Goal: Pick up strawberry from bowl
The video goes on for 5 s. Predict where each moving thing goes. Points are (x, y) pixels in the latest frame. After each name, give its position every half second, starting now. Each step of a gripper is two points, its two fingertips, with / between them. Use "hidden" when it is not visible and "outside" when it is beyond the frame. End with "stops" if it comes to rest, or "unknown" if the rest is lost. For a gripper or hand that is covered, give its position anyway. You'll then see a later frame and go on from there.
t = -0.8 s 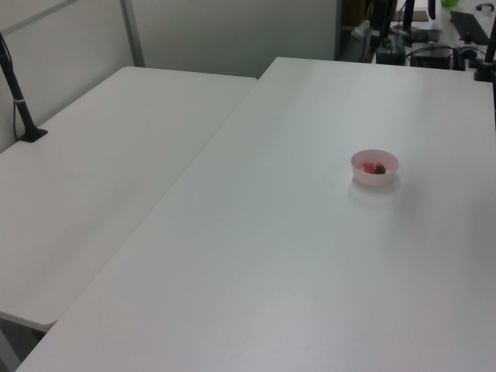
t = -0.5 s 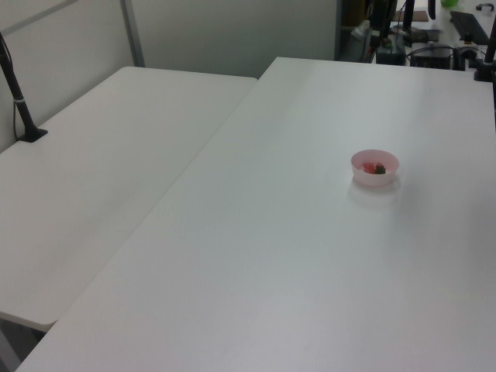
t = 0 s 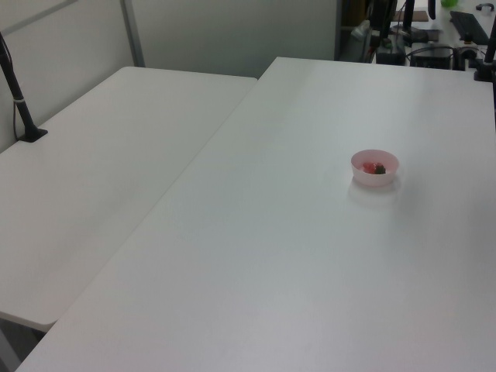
red strawberry: (374, 169) (374, 169) (374, 169) (374, 169) (374, 169) (374, 169) (377, 170) (381, 170) (382, 169) (383, 166) (394, 145)
gripper: (383, 39)/(375, 47) (386, 47)/(387, 60) (378, 107)/(377, 125) (380, 140)/(377, 153) (374, 160)/(368, 174) (373, 165)/(368, 176) (372, 167)/(369, 174) (376, 164)/(370, 176) (385, 161)/(379, 179) (386, 168)/(383, 178) (393, 142)/(390, 151)

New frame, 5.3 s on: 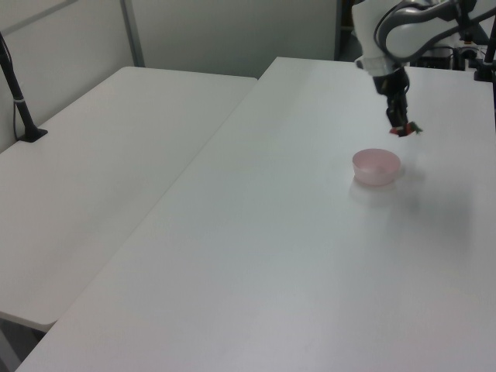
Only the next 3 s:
red strawberry: (405, 129) (422, 115) (418, 124) (416, 128) stops
gripper: (406, 129)/(404, 137) (423, 114)/(422, 121) (418, 124)/(417, 134) (418, 88)/(413, 102) (411, 54)/(398, 69) (384, 56)/(372, 71) (370, 57)/(359, 71)

